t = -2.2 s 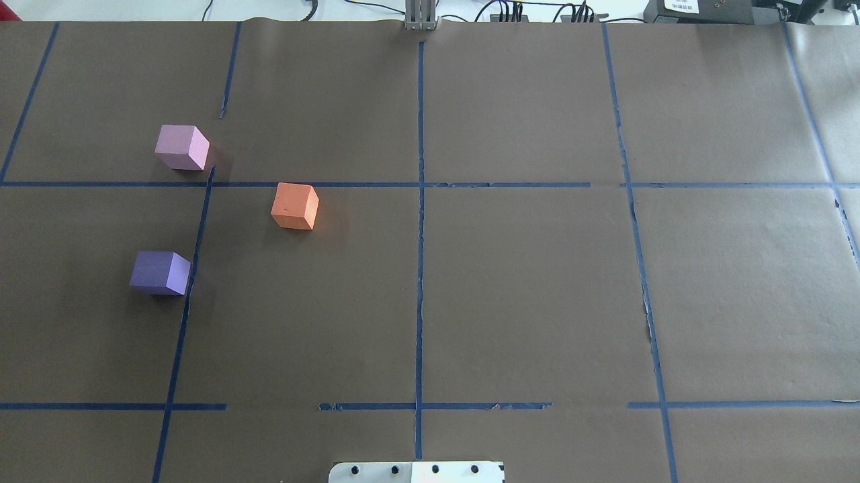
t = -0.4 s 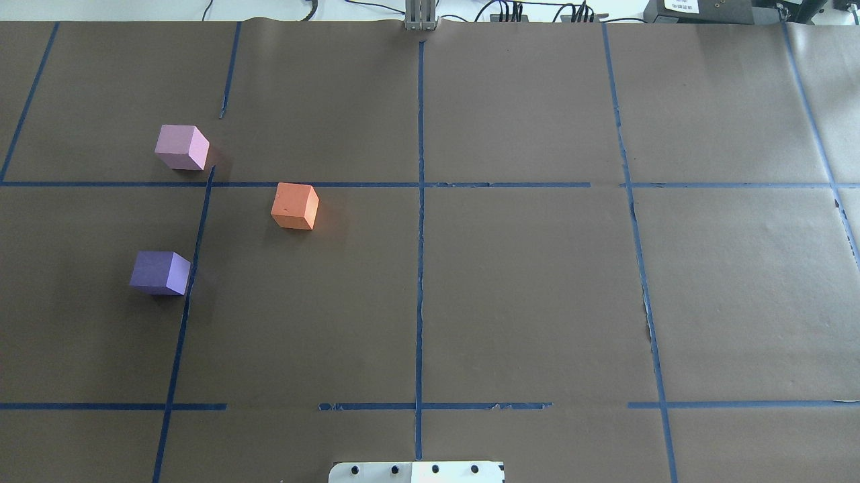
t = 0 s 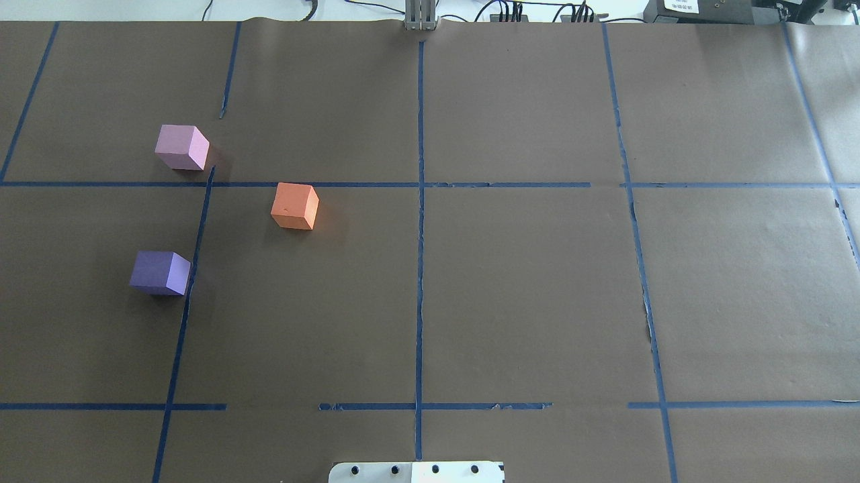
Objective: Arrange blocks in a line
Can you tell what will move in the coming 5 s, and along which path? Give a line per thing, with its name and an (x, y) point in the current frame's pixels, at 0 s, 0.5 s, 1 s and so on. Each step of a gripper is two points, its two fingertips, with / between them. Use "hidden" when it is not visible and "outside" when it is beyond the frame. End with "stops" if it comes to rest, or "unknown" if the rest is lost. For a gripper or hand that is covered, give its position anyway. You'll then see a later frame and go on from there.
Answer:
orange block: (294, 207) (294, 207) (294, 207) (294, 207) (294, 207) (294, 207) (294, 207) (294, 207) (294, 207) (289, 193) (243, 181)
robot's left gripper: outside (49, 129)/(93, 138) (194, 150)/(242, 160) (247, 179)/(295, 187) (253, 187)/(300, 194) (266, 196)/(313, 204) (272, 206)/(318, 214) (272, 208)/(317, 215) (279, 209)/(315, 215) (280, 193)/(309, 197) (226, 170)/(257, 174)

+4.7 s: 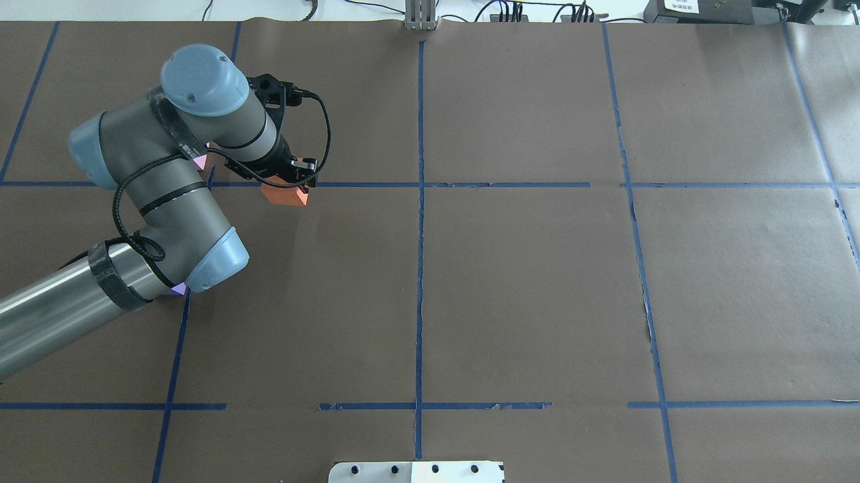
orange block: (286, 184) (212, 180) (147, 177) (151, 184) (158, 191) (165, 199) (172, 207) stops
robot's left gripper: (266, 179)/(296, 183) (181, 166)/(212, 170) (136, 179)/(167, 183) (142, 189)/(172, 191) (162, 208)/(190, 210) (164, 212)/(192, 213) (163, 213)/(192, 214) (161, 215)/(190, 216) (161, 215)/(190, 216) (150, 213)/(196, 214) (146, 210)/(193, 211)

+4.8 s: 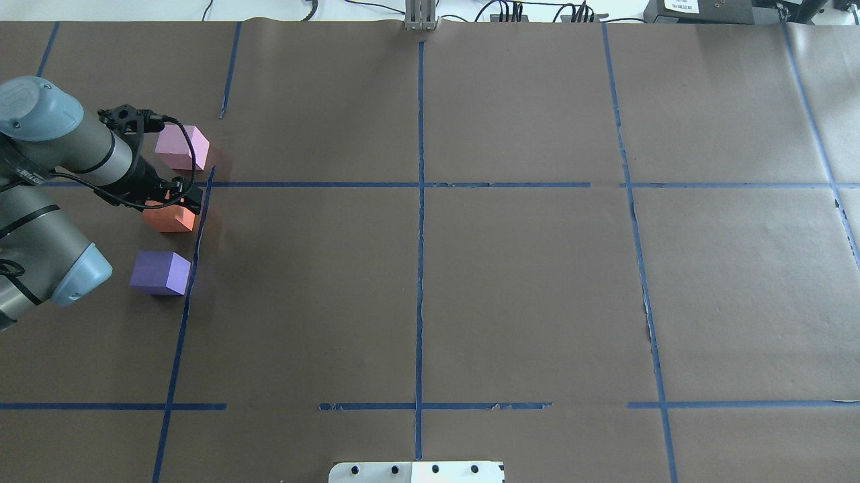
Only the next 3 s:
robot's left gripper: (150, 210)/(197, 211) (119, 189)/(170, 188) (82, 157)/(139, 152) (21, 138)/(78, 145) outside outside outside

